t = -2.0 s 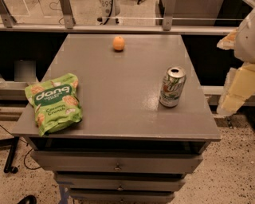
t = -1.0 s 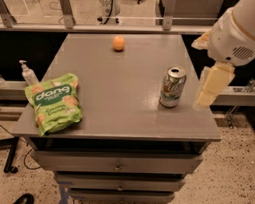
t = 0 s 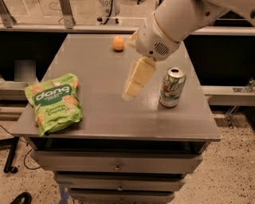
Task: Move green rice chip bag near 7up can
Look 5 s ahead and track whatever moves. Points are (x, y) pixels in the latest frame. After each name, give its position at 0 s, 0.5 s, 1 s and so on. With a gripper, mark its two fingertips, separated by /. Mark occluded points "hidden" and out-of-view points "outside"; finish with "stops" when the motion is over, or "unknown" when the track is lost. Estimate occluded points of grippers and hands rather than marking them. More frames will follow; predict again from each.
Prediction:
green rice chip bag: (55, 104) (55, 104) (55, 104) (55, 104) (55, 104) (55, 104) (55, 104) (53, 102) (49, 97) (60, 89) (74, 81)
robot gripper: (127, 41)/(126, 98) (127, 43)/(125, 100) (116, 50)/(114, 103) (100, 59)/(99, 108) (86, 68)/(86, 114) (77, 72)/(75, 120) (71, 78)/(66, 127) (72, 84)/(67, 128) (72, 90)/(70, 114) (80, 85)/(79, 99) (89, 76)/(88, 87)

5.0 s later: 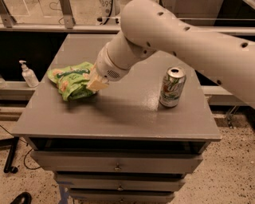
green rice chip bag: (74, 81) (93, 73) (111, 67) (127, 62) (140, 60) (152, 57) (159, 55) (167, 51) (170, 52) (171, 56) (172, 60)
robot gripper: (89, 76)/(88, 87) (106, 64)/(106, 74) (124, 54)/(124, 63) (140, 47)/(141, 56) (153, 44)/(155, 52) (167, 41)/(169, 49) (174, 39)/(177, 47) (182, 34)/(187, 42) (187, 35)/(192, 43) (191, 39)/(195, 48) (192, 44)/(197, 52)

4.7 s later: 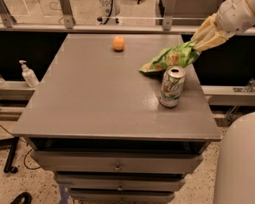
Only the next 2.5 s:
green rice chip bag: (171, 58) (172, 61) (173, 64) (174, 67) (179, 72) (180, 74)
robot gripper: (192, 41)/(196, 49) (193, 46)/(197, 54) (194, 51)/(198, 59) (196, 57)/(200, 64) (195, 60)/(206, 78) (193, 52)/(219, 91)

